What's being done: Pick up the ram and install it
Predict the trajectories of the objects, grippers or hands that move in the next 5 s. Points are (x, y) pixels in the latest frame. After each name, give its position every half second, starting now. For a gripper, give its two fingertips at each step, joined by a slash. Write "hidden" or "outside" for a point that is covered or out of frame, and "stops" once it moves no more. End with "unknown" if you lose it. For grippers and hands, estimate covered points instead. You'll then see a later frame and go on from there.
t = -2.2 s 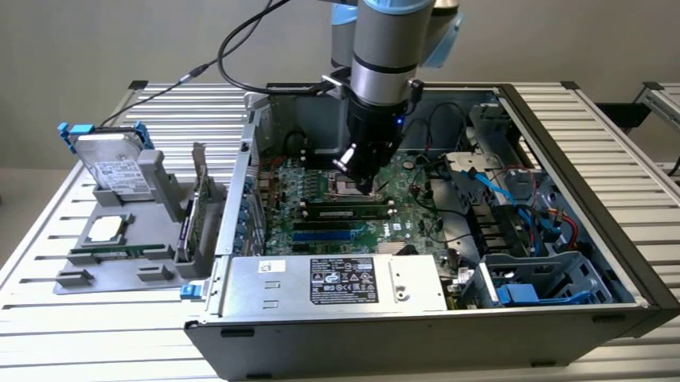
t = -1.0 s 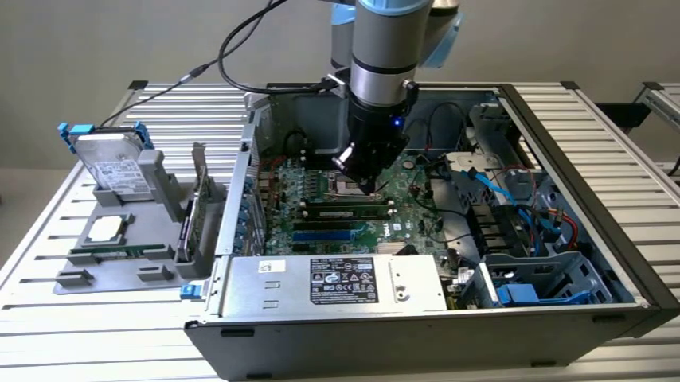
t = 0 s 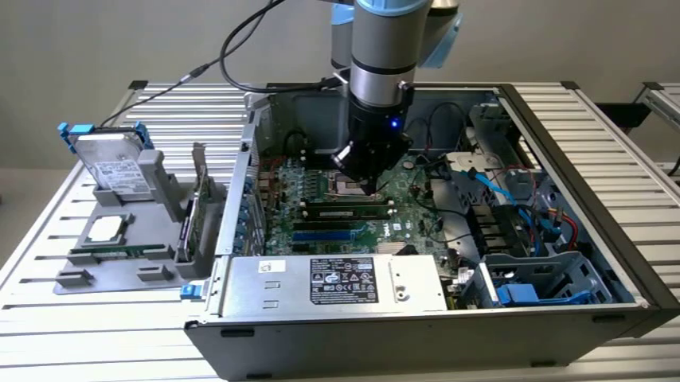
gripper: (368, 190)/(368, 190) (368, 190)/(368, 190) (368, 190)/(368, 190) (368, 190)/(368, 190) (368, 190)/(368, 190) (368, 190)/(368, 190) (369, 191)/(368, 191) (369, 191)/(368, 191) (364, 191)/(364, 191) (358, 193)/(358, 193) (352, 197)/(352, 197)

